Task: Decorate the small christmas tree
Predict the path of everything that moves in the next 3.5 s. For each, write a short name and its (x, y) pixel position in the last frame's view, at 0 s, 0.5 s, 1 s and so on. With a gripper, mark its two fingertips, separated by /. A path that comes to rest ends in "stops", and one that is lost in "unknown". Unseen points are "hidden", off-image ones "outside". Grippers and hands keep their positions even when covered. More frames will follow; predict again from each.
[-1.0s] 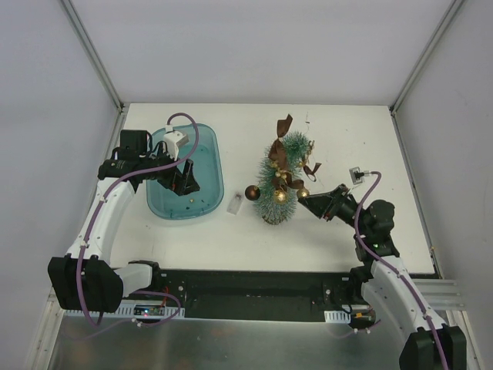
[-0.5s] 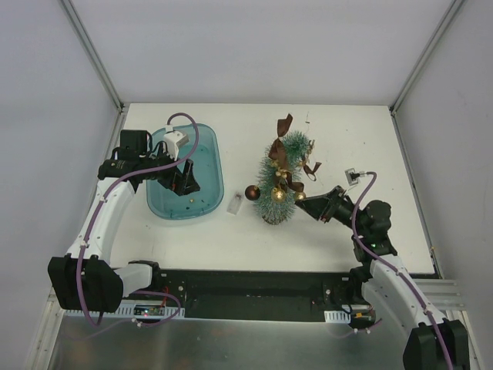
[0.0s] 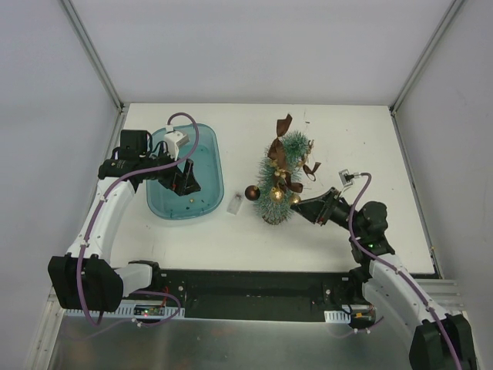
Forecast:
small gold bauble: (295, 200) (291, 203) (289, 205) (288, 207) (289, 209) (303, 222) (321, 239) (338, 252)
left gripper: (200, 188)/(193, 192) (218, 187)/(211, 190) (228, 183)/(221, 185) (230, 179)/(223, 182) (230, 178)/(223, 181) (228, 177)/(221, 180) (227, 176)/(219, 179) (221, 172)/(213, 176)
right gripper: (293, 204)/(290, 207) (288, 207)/(286, 210) (286, 208)/(284, 211) (285, 210)/(283, 213) (286, 212)/(283, 215) (288, 213)/(285, 217) (290, 215)/(287, 218) (293, 217)/(289, 220)

